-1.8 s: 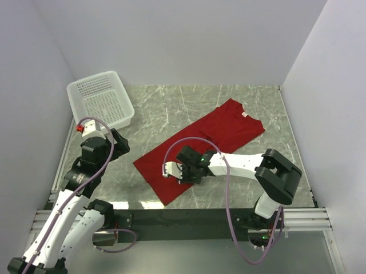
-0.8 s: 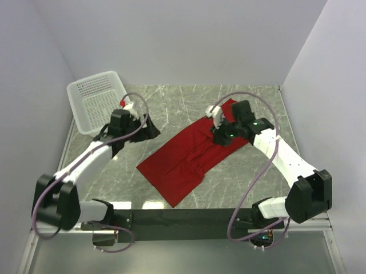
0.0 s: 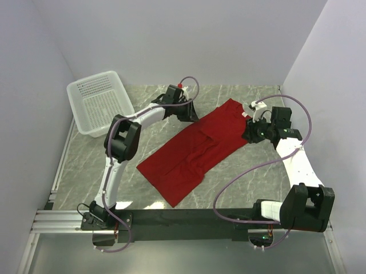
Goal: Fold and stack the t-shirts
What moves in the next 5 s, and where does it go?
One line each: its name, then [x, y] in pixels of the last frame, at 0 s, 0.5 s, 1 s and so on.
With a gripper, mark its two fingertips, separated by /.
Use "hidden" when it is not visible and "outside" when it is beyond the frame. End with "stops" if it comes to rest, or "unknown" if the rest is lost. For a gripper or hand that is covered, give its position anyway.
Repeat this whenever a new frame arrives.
red t-shirt: [200, 150] [200, 150] [199, 150] [191, 145] [179, 140] stops
robot's left gripper: [196, 121]/[199, 121] [206, 125]/[208, 125] [204, 124]/[205, 123] [195, 119]/[195, 119] [166, 114]/[166, 114] [165, 111]/[169, 107] [143, 106]/[152, 104] [126, 144]/[139, 139] [129, 150]/[140, 144] [133, 157]/[145, 152] [133, 166]/[142, 159]
robot's right gripper: [242, 136]/[245, 135] [242, 136]/[245, 134] [242, 136]/[245, 135] [242, 137]/[245, 136] [242, 135]/[246, 135] [217, 140]/[219, 138] [197, 117]/[200, 117] [198, 115]/[200, 115] [203, 116]/[204, 116] [208, 116]/[211, 116] [199, 132]/[201, 128]

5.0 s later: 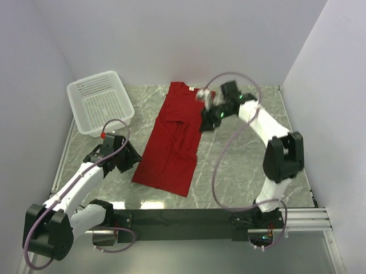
red t-shirt: [176, 139] [176, 139] [176, 139] [178, 140] [182, 146] [185, 150] stops
robot's left gripper: [133, 166]/[142, 159] [130, 173]/[139, 167] [131, 178]/[137, 173] [139, 177]/[139, 177] [152, 191]/[152, 191] [150, 176]/[160, 169] [150, 137]/[163, 142] [156, 138]/[163, 160] [152, 163]/[152, 184] [147, 172]/[146, 193] [141, 169]/[142, 190]
robot's right gripper: [199, 133]/[201, 128] [190, 195]/[188, 186] [185, 197]/[183, 188] [184, 193]/[184, 193] [206, 202]/[205, 202] [213, 169]/[213, 159] [206, 144]/[210, 135] [205, 149]/[210, 132] [205, 194]/[202, 176] [196, 201]/[192, 184] [192, 212]/[187, 198]

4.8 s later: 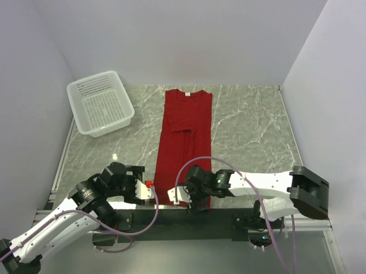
robot's left gripper: [143, 171]/[143, 192] [139, 169]/[140, 189] [138, 170]/[139, 190] [138, 169]/[139, 190] [139, 169]/[141, 189] [139, 168]/[141, 188] [145, 173]/[145, 193] [160, 181]/[156, 200] [165, 185]/[161, 203] [169, 191]/[165, 207] [171, 190]/[168, 207]
robot's right gripper: [193, 209]/[188, 194] [188, 210]/[186, 200] [188, 207]/[187, 200] [192, 206]/[190, 194] [197, 209]/[195, 198] [195, 205]/[194, 201] [197, 203]/[197, 203] [198, 201]/[198, 201] [197, 196]/[197, 196] [197, 195]/[197, 195] [195, 192]/[195, 192]

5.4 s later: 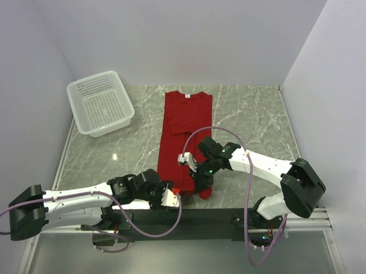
red t-shirt: [186, 146] [186, 145] [186, 144] [186, 137] [186, 131] [186, 130] stops
robot's left gripper: [171, 191]/[169, 205] [170, 195]/[169, 200] [170, 196]/[170, 196] [173, 172]/[173, 172] [176, 140]/[176, 140] [175, 132]/[175, 132] [175, 131]/[175, 131] [175, 130]/[175, 130] [175, 128]/[175, 128] [166, 108]/[171, 115] [161, 116]/[170, 125]
robot's right gripper: [196, 191]/[196, 191] [195, 189]/[195, 189] [196, 190]/[196, 190] [197, 168]/[197, 168] [200, 143]/[200, 143] [198, 136]/[198, 136] [199, 132]/[199, 132] [198, 132]/[198, 132] [198, 128]/[198, 128] [201, 114]/[209, 109] [206, 146]/[209, 138]

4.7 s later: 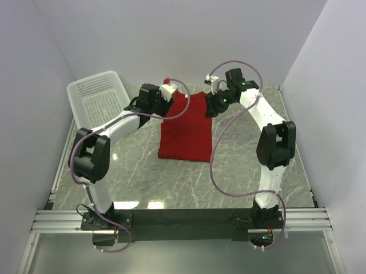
red t-shirt: [186, 127] [186, 127] [186, 127] [186, 127] [186, 127] [186, 127] [186, 127] [188, 134] [190, 138] [190, 133] [190, 128]
robot's left gripper: [162, 102]/[170, 109] [158, 140]/[164, 155] [163, 150]/[165, 164] [163, 147]/[165, 161] [164, 148]/[166, 160] [166, 149]/[167, 155] [166, 151]/[166, 155] [167, 157]/[167, 157] [168, 167]/[168, 167] [175, 129]/[175, 129] [175, 115]/[175, 115]
robot's right gripper: [205, 117]/[210, 113] [210, 155]/[212, 144] [210, 156]/[211, 144] [207, 163]/[209, 151] [206, 166]/[208, 156] [206, 165]/[209, 156] [207, 158]/[208, 156] [207, 165]/[207, 165] [213, 166]/[213, 166] [210, 129]/[210, 129] [211, 116]/[211, 116]

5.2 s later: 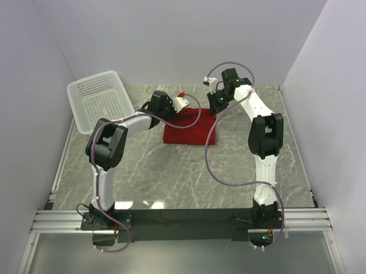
robot's left gripper: [174, 113]/[174, 113] [173, 112]/[173, 112] [164, 87]/[176, 96] [173, 99]/[181, 101] [179, 113]/[184, 112] [175, 110]/[180, 108] [172, 91]/[182, 88] [178, 123]/[186, 120] [176, 134]/[184, 131] [154, 102]/[170, 104] [134, 125]/[151, 125]
robot's right gripper: [210, 115]/[210, 115] [210, 115]/[210, 115] [211, 110]/[219, 107] [196, 131]/[196, 131] [199, 139]/[199, 139] [202, 146]/[202, 146] [202, 129]/[202, 129] [204, 120]/[204, 120] [213, 115]/[213, 115] [211, 113]/[221, 114] [209, 127]/[217, 129]

